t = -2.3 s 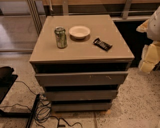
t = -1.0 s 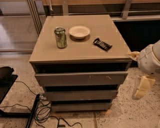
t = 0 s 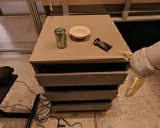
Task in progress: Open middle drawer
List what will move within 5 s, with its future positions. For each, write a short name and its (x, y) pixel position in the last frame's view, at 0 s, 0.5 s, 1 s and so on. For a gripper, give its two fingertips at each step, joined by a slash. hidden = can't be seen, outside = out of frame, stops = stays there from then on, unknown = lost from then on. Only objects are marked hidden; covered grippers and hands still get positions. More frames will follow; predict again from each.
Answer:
robot gripper: (118, 53)/(127, 96) (113, 56)/(122, 97) (110, 64)/(117, 101) (107, 73)/(112, 106) (106, 80)/(111, 113) (103, 87)/(108, 120) (102, 90)/(106, 122) (99, 89)/(103, 120) (97, 87)/(101, 116) (98, 86)/(100, 114) (98, 86)/(99, 111)

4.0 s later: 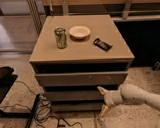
grey drawer: (81, 94) (81, 94) (81, 94) (81, 94) (81, 94) (81, 94) (81, 95) (81, 96) (81, 96) stops
robot gripper: (97, 87)/(101, 116) (98, 86)/(100, 114) (98, 86)/(99, 111) (98, 86)/(98, 109) (98, 87)/(98, 106) (98, 88)/(97, 103) (98, 89)/(97, 101) (98, 91)/(97, 100) (98, 91)/(97, 100) (98, 93)/(97, 101) (98, 94)/(97, 102)

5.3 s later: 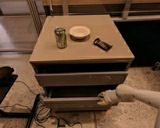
grey drawer: (81, 98) (81, 98) (81, 98) (81, 99) (81, 100) (81, 100) (81, 100) (81, 100) (81, 101) stops
robot gripper: (98, 96)/(98, 103) (98, 94)/(97, 104) (98, 96)/(97, 105) (98, 98)/(98, 106) (99, 100)/(98, 108) (99, 100)/(98, 108) (99, 100)/(98, 107) (99, 100)/(99, 108) (100, 102)/(99, 110) stops

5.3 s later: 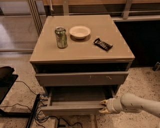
grey drawer: (81, 102) (81, 102) (81, 102) (81, 102) (81, 104) (81, 105) (81, 105) (81, 106) (81, 106) (81, 106) (81, 108)
robot gripper: (100, 103)/(99, 111) (101, 102)/(100, 114) (103, 101)/(102, 118) (104, 103)/(102, 119) (104, 107)/(103, 117) (104, 108)/(103, 117) (104, 110)/(104, 119) (104, 111)/(104, 121) (104, 111)/(104, 124) (105, 112)/(104, 124) (106, 115)/(105, 124)

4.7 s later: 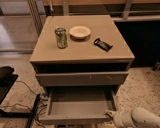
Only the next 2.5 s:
grey drawer: (81, 106) (81, 109) stops
robot gripper: (105, 112)/(104, 122) (106, 117)/(106, 125) (106, 119)/(106, 126) (106, 119)/(106, 126) (106, 119)/(106, 126) (108, 112)/(107, 127)

